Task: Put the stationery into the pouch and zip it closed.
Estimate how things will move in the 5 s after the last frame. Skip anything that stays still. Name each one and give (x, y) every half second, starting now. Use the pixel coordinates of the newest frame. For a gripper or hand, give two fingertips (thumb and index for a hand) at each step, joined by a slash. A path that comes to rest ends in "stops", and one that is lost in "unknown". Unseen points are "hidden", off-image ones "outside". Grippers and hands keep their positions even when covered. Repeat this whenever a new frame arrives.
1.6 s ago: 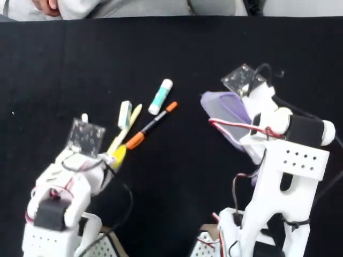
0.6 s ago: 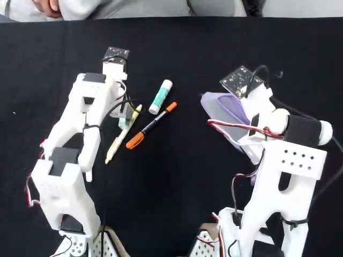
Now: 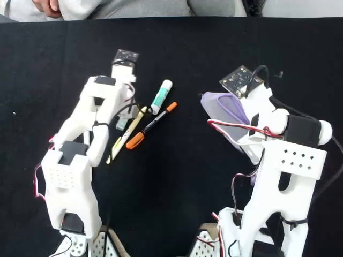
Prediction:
white and green eraser: (124, 117) (127, 99) (129, 80) (132, 62) (126, 80) (139, 96) (145, 96) (147, 87) (150, 83) (152, 79) (152, 76)
purple mesh pouch: (241, 130) (239, 129) (236, 128) (234, 127) (201, 129) (190, 131) (190, 131) (190, 130) (190, 129) stops
left gripper: (121, 109)/(132, 112) (122, 92)/(135, 93) (124, 75)/(138, 74) (125, 57)/(141, 55) (112, 72)/(132, 69) (125, 88)/(145, 87) (132, 89)/(151, 89) (136, 79)/(155, 79) (140, 76)/(158, 75) (143, 72)/(161, 72) (143, 73)/(165, 71)
right gripper: (247, 124)/(253, 120) (244, 123)/(250, 119) (240, 122)/(247, 118) (237, 122)/(244, 117) (203, 127)/(210, 122) (191, 130)/(197, 124) (191, 130)/(197, 124) (191, 128)/(198, 123) (193, 125)/(200, 120) (195, 122)/(201, 117) (194, 119)/(200, 114)

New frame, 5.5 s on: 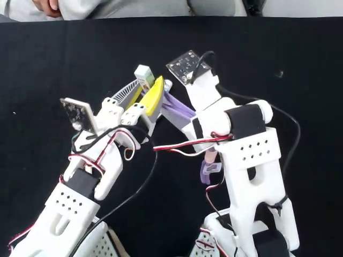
white and green eraser: (148, 81) (150, 81) (150, 79) (150, 76) (152, 77) (152, 79) (154, 81) (160, 83) (166, 86) (170, 84) (175, 83)
purple mesh pouch: (189, 126) (189, 126) (189, 126) (189, 126) (189, 126) (189, 126) (193, 123) (198, 122) (203, 121) (204, 120) (205, 119)
left gripper: (139, 79)/(162, 76) (139, 79)/(167, 78) (135, 71)/(161, 70) (131, 63)/(155, 62) (142, 66)/(158, 68) (142, 69)/(158, 71) (147, 71)/(162, 74) (152, 74)/(168, 77) (158, 77)/(174, 80) (163, 75)/(178, 80) (168, 74)/(183, 79)
right gripper: (194, 119)/(200, 114) (194, 119)/(200, 114) (194, 119)/(200, 114) (194, 119)/(200, 114) (194, 119)/(200, 114) (195, 119)/(201, 114) (201, 117)/(207, 112) (209, 115)/(216, 110) (218, 112)/(225, 108) (219, 111)/(225, 107) (220, 110)/(226, 105)

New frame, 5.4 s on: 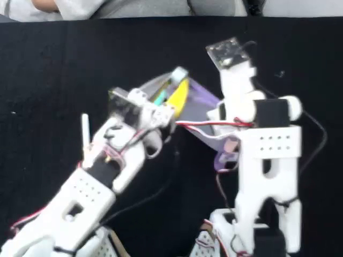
white and green eraser: (178, 81) (184, 74) (181, 86) hidden hidden hidden hidden hidden hidden hidden hidden
white and green glue stick: (160, 97) (160, 97) (160, 97) (160, 97) (160, 97) (160, 97) (160, 97) (164, 97) (158, 94) (151, 71) hidden
orange and black marker: hidden hidden hidden (151, 126) (151, 126) (151, 126) (151, 126) (158, 124) (154, 123) (151, 123) (151, 123)
purple mesh pouch: (206, 118) (208, 118) (206, 117) (212, 109) (216, 106) stops
left gripper: (171, 73)/(187, 79) (178, 65)/(193, 70) (170, 72)/(193, 79) (112, 76)/(140, 76) (74, 93)/(96, 89) (103, 99)/(126, 98) (147, 94)/(168, 97) (160, 91)/(181, 95) (155, 88)/(168, 91) (148, 64)/(162, 66) (138, 31)/(154, 31)
right gripper: (220, 109)/(227, 104) (223, 107)/(229, 102) (221, 108)/(227, 103) (228, 104)/(234, 101) stops

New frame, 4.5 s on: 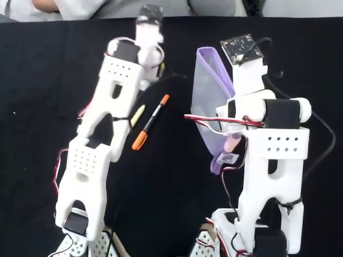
white and green glue stick: (151, 71) hidden (174, 23) (161, 26) (47, 28) (59, 49) (83, 52) (114, 43) (134, 51) (137, 60) (141, 56)
purple mesh pouch: (216, 106) (215, 107) (209, 109) (209, 109) (209, 109) (204, 110) (200, 111) (196, 113) (182, 118) stops
left gripper: (148, 64)/(162, 66) (138, 31)/(154, 31) (166, 26)/(182, 28) (150, 28)/(171, 30) (31, 26)/(61, 22) (47, 52)/(72, 47) (73, 56)/(94, 52) (106, 46)/(124, 44) (126, 52)/(143, 53) (130, 62)/(145, 62) (133, 57)/(148, 57)
right gripper: (230, 103)/(237, 100) (228, 103)/(235, 100) (219, 105)/(226, 102) (219, 105)/(225, 102) (219, 105)/(225, 102) (213, 107)/(219, 103) (207, 108)/(214, 104) (202, 109)/(208, 105) (185, 116)/(192, 111) stops

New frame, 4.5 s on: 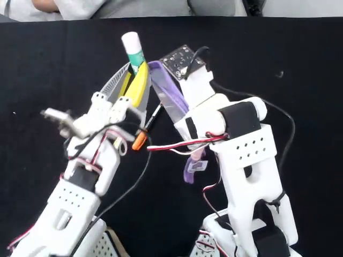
white and green glue stick: (137, 60) (141, 56) (144, 51) (148, 52) (152, 56) (157, 62) (167, 73) (177, 84) (183, 87) (188, 88) (188, 88)
purple mesh pouch: (182, 118) (183, 118) (183, 117) (185, 116) (188, 114) (190, 112) (189, 111) (188, 109) (191, 107) (196, 107) (196, 107)
left gripper: (130, 62)/(145, 62) (133, 57)/(148, 57) (136, 53)/(151, 52) (140, 53)/(156, 53) (145, 57)/(161, 57) (144, 60)/(160, 60) (121, 57)/(140, 55) (99, 55)/(119, 51) (63, 52)/(83, 43) (88, 73)/(108, 72) (120, 104)/(139, 107)
right gripper: (185, 116)/(192, 111) (185, 116)/(192, 111) (185, 116)/(192, 111) (189, 114)/(195, 109) (194, 110)/(200, 106) (198, 108)/(205, 103) (198, 107)/(204, 103) (197, 107)/(204, 102) (203, 104)/(210, 100) (210, 104)/(217, 100) (210, 104)/(217, 100)

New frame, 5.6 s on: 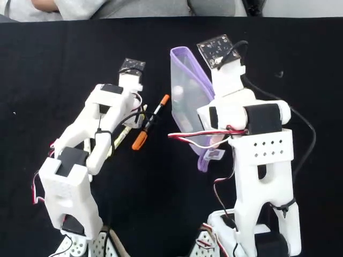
pale yellow pen: (125, 132) (126, 132) (123, 107) (118, 62) (126, 38) (151, 27) (173, 31) (175, 55) (177, 79) (180, 91) (184, 96)
left gripper: (127, 114)/(143, 117) (133, 116)/(141, 121) (126, 89)/(136, 92) (114, 47)/(125, 47) (119, 29)/(131, 28) (143, 20)/(159, 20) (167, 19)/(181, 20) (163, 21)/(177, 21) (159, 22)/(173, 22) (128, 26)/(144, 25) (78, 30)/(97, 27)
right gripper: (210, 104)/(217, 100) (210, 104)/(217, 100) (210, 104)/(217, 100) (207, 106)/(213, 101) (201, 109)/(207, 104) (199, 109)/(205, 105) (199, 109)/(205, 105) (199, 109)/(205, 105) (199, 109)/(205, 105) (202, 107)/(209, 103) (208, 104)/(214, 100)
human hand: outside outside outside outside outside outside (64, 3)/(61, 8) (61, 2)/(59, 7) (57, 1)/(56, 6) stops

